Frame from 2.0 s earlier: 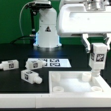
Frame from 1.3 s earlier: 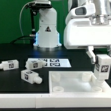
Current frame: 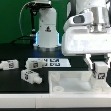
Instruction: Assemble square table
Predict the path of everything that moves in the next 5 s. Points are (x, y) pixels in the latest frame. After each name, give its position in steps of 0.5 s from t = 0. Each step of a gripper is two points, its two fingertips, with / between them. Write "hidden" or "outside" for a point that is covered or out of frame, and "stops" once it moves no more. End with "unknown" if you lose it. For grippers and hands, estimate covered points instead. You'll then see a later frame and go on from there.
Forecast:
white table leg: (99, 76) (99, 78) (99, 79) (98, 78) (97, 78) (98, 78) stops
gripper: (95, 70)/(104, 70) (95, 72)/(104, 71) (94, 71)/outside (85, 72)/(107, 71) (92, 72)/(102, 72) (94, 71)/(104, 73) (95, 71)/(101, 74) (92, 70)/(110, 74) (88, 72)/outside (89, 73)/(109, 72) (93, 73)/(104, 74)

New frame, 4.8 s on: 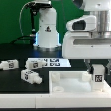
gripper: (94, 73)/(104, 73) (93, 72)/(103, 74) (93, 72)/(98, 75) (89, 69)/(110, 73) (88, 70)/(110, 71) (94, 71)/(105, 71) (96, 70)/(105, 72) (100, 71)/(103, 73) (92, 70)/(110, 74) (88, 72)/outside (93, 72)/(108, 72)

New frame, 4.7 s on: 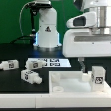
gripper: (89, 72)/outside (95, 72)/(106, 72) (92, 71)/(100, 73) (95, 70)/(98, 72) (88, 69)/(108, 72) (88, 72)/outside (93, 72)/(107, 73) (95, 72)/(103, 74) (96, 71)/(101, 74) (101, 72)/(100, 74) (101, 71)/(100, 75)

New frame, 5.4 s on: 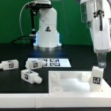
gripper: (101, 61)/(103, 65) (101, 62)/(103, 67) (84, 59)/(91, 62) (78, 59)/(84, 62) (73, 60)/(63, 63) (49, 65)/(36, 66) (43, 70)/(29, 71) (38, 69)/(30, 72) (36, 70)/(28, 72) (36, 70)/(25, 73) (33, 70)/(22, 73)

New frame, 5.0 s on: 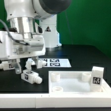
white table leg: (31, 77) (31, 77) (31, 77) (31, 77) (31, 77) (31, 77) (35, 71) (43, 64) (55, 57) (61, 54) (62, 57)
gripper: (33, 70)/(22, 73) (32, 70)/(18, 72) (37, 69)/(23, 71) (38, 74)/(24, 76) (40, 77)/(26, 79) (36, 77)/(30, 79) (40, 65)/(37, 66) (44, 66)/(44, 66) (55, 58)/(60, 58) (59, 58)/(66, 57) (65, 54)/(73, 54)

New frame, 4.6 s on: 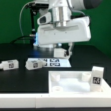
white table leg: (61, 54) (62, 58) (63, 62) (64, 64) (65, 66) (67, 66) stops
gripper: (60, 56)/(67, 56) (65, 54)/(73, 54) (62, 62)/(68, 61) (62, 63)/(69, 63) (63, 65)/(70, 65) (66, 65)/(72, 65) (62, 64)/(75, 64) (62, 58)/(78, 60) (61, 62)/(77, 62) (60, 63)/(75, 63) (58, 63)/(74, 64)

